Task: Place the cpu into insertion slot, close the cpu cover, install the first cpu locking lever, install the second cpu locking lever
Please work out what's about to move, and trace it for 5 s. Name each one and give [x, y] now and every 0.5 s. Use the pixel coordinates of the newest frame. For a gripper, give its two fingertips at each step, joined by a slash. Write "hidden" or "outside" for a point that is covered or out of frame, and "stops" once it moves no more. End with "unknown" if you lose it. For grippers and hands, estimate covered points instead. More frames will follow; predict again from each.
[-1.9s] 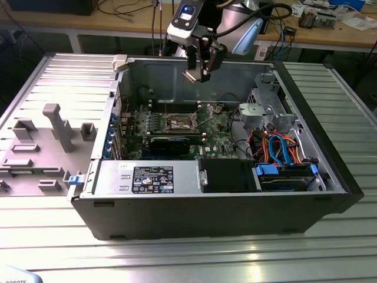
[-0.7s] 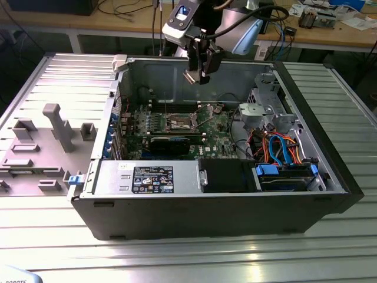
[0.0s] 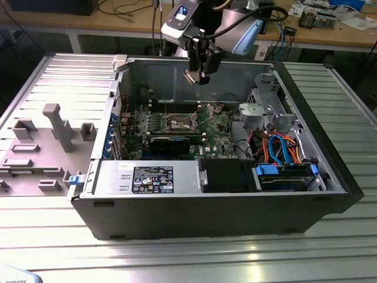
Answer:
silver CPU chip: [194, 77] [194, 77] [194, 77] [195, 79] [195, 81] [195, 82] [196, 83] [196, 84] [196, 85] stops
gripper: [202, 83]/[194, 73] [202, 84]/[194, 73] [202, 84]/[194, 73] [202, 86]/[194, 75] [201, 88]/[195, 77] [200, 89]/[196, 78] [200, 90]/[196, 79] [199, 92]/[196, 80] [198, 93]/[196, 82] [197, 95]/[197, 84] [197, 97]/[197, 85]

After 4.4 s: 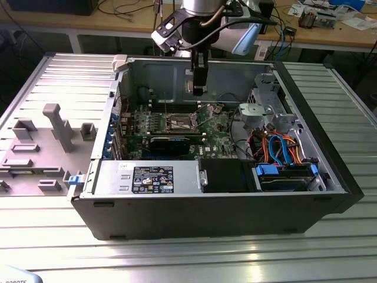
silver CPU chip: [196, 87] [195, 88] [195, 89] [195, 90] [194, 92] [194, 93] [193, 95] [193, 95] [190, 97] [188, 99] [187, 102]
gripper: [197, 95]/[197, 83] [197, 97]/[197, 85] [196, 97]/[196, 86] [196, 98]/[196, 87] [196, 101]/[195, 89] [195, 102]/[193, 91] [195, 102]/[193, 91] [195, 103]/[193, 91] [193, 104]/[192, 93] [190, 107]/[188, 95] [189, 109]/[188, 98]

